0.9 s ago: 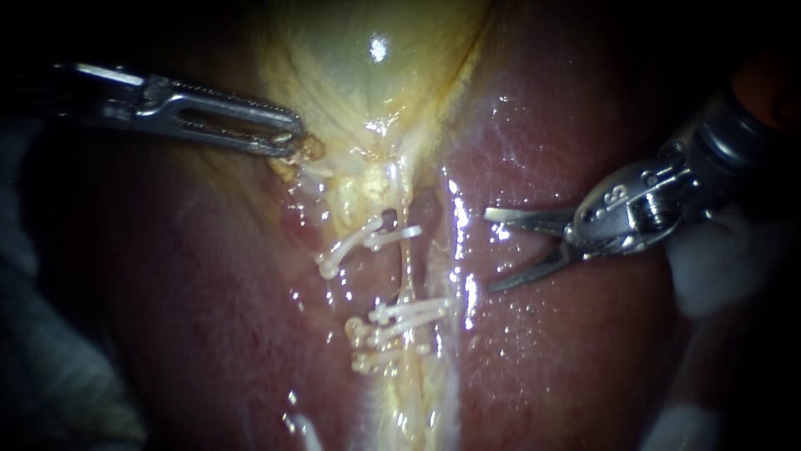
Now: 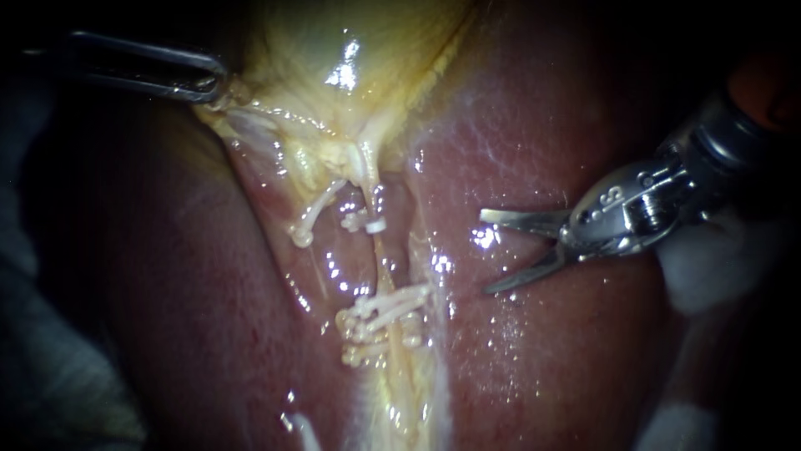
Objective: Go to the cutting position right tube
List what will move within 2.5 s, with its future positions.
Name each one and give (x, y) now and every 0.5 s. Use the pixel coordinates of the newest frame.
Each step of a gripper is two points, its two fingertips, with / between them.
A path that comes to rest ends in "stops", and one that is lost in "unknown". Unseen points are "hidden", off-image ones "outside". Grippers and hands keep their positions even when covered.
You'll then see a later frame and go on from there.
left gripper: (224, 71)/(218, 95) (229, 77)/(222, 103) (231, 83)/(223, 111) (232, 86)/(226, 113) stops
right gripper: (481, 215)/(484, 292) (435, 231)/(438, 298) (412, 222)/(404, 274) (385, 232)/(377, 281) (356, 242)/(348, 291) (327, 252)/(318, 301)

